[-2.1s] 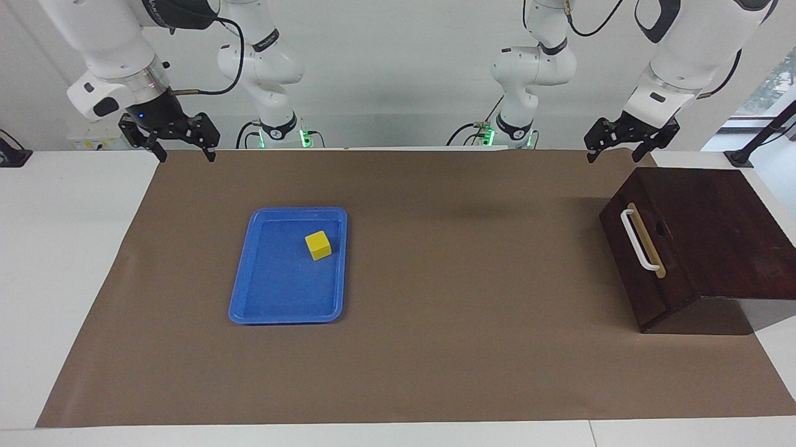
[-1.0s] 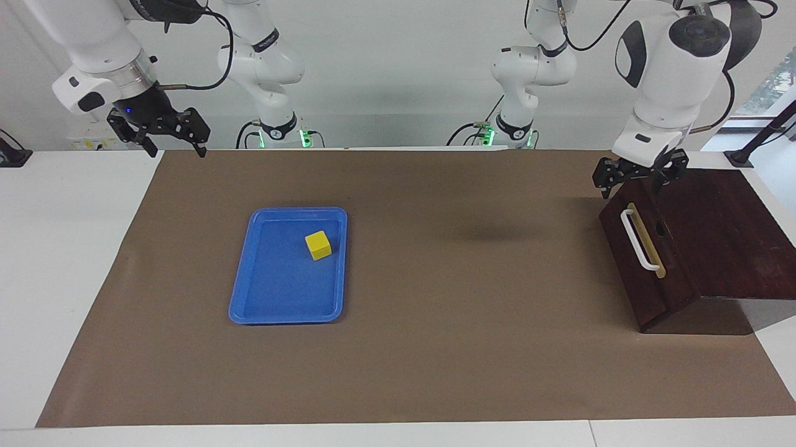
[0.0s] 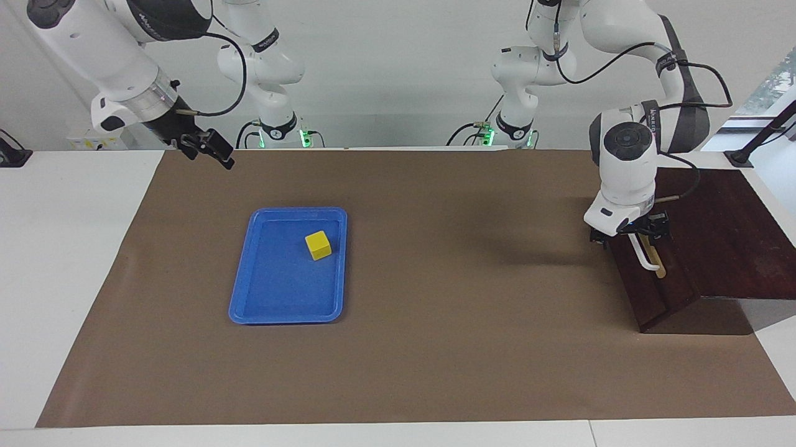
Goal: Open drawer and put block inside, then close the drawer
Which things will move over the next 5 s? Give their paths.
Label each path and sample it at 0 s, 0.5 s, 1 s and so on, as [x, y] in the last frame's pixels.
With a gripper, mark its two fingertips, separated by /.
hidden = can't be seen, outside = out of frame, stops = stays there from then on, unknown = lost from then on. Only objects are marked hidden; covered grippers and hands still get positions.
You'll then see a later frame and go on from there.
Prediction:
wooden drawer with white handle: [677, 242] [677, 242] [677, 242] [663, 242] [639, 242] [632, 242] stops
robot's left gripper: [606, 246]/[648, 242] [603, 245]/[644, 240] [598, 247]/[637, 238] [578, 246]/[616, 239] [547, 245]/[585, 240] [540, 241]/[578, 237] [536, 233]/[576, 227] [524, 221]/[556, 204] [509, 223]/[522, 195] [497, 222]/[497, 190] [476, 221]/[471, 190]
robot's right gripper: [213, 158]/[242, 171] [266, 191]/[280, 216] [290, 226]/[301, 252] [296, 233]/[306, 259] [300, 236]/[310, 263] [310, 234]/[322, 259] [307, 235]/[321, 259] stops

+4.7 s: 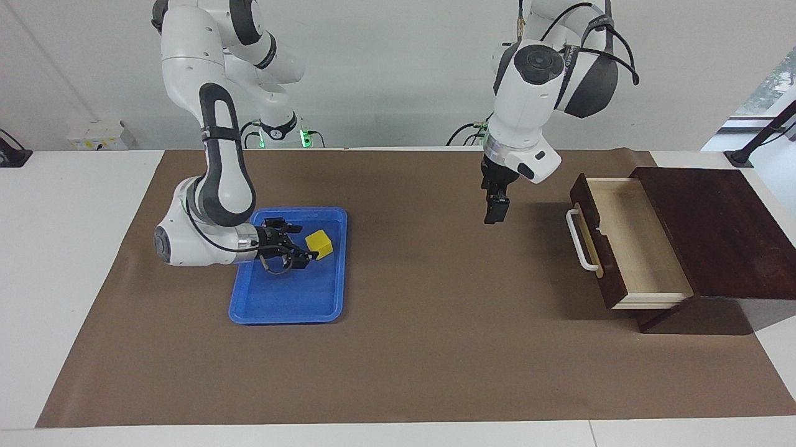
yellow block: [320, 243] [320, 243] [320, 243] [318, 242] [344, 233] [391, 229] [425, 227] [439, 226] stops
robot's left gripper: [488, 222]/[483, 190] [475, 222]/[469, 191] [476, 224]/[469, 193] [476, 224]/[470, 193] [477, 225]/[471, 193] [478, 229]/[472, 198] [479, 238]/[472, 206] [477, 242]/[467, 210] [456, 250]/[446, 218] [456, 249]/[446, 218] [450, 244]/[444, 225]
robot's right gripper: [302, 231]/[317, 254] [306, 232]/[322, 255] [309, 232]/[323, 253] [312, 237]/[320, 251] [334, 225]/[338, 244] [419, 214]/[423, 233] [435, 216]/[439, 235] stops

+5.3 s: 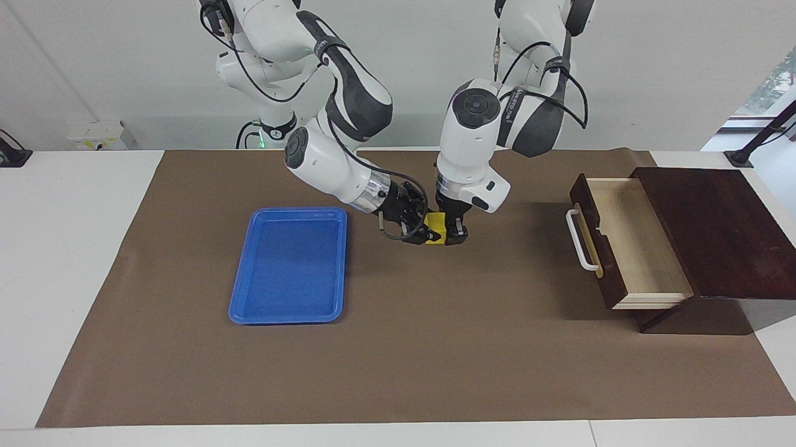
yellow block: [435, 227] [437, 229] [439, 231] [491, 231] [578, 226] [623, 225] [633, 234] [619, 235] stops
robot's left gripper: [450, 244]/[444, 225] [452, 245]/[446, 226] [454, 246]/[448, 227] [502, 247]/[498, 227] [601, 242]/[596, 221] [649, 247]/[642, 226] [650, 252]/[642, 232] [629, 251]/[621, 233] [627, 251]/[616, 225] [607, 240]/[597, 207] [571, 242]/[565, 211]
robot's right gripper: [434, 218]/[437, 237] [434, 210]/[438, 240] [413, 210]/[414, 245] [299, 211]/[301, 244] [215, 196]/[244, 208] [157, 148]/[202, 147] [161, 145]/[205, 142] [164, 164]/[208, 162] [159, 163]/[203, 162] [152, 163]/[198, 163] [152, 162]/[198, 162]

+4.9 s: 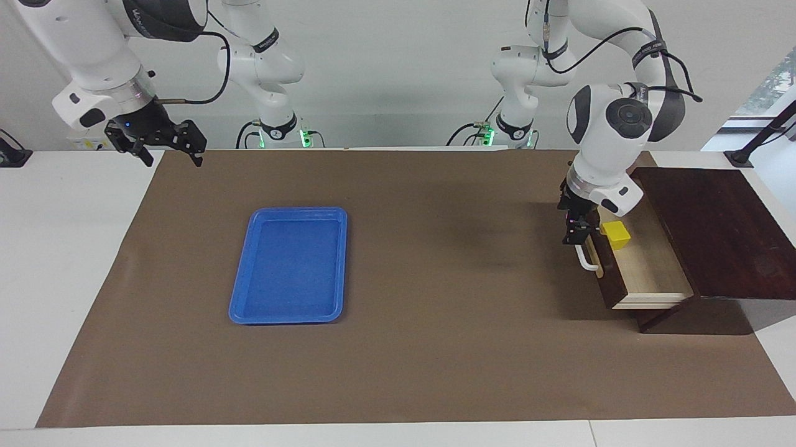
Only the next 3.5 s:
yellow block: [614, 235] [619, 234] [655, 235] hidden hidden hidden hidden hidden
wooden drawer with white handle: [632, 242] [635, 241] [664, 242] [673, 242] stops
robot's left gripper: [568, 242]/[562, 210] [596, 247]/[590, 215] [638, 245]/[628, 214] [655, 243]/[643, 212] [645, 245]/[636, 214] [608, 229]/[608, 198] [582, 193]/[607, 173] [580, 177]/[617, 171]

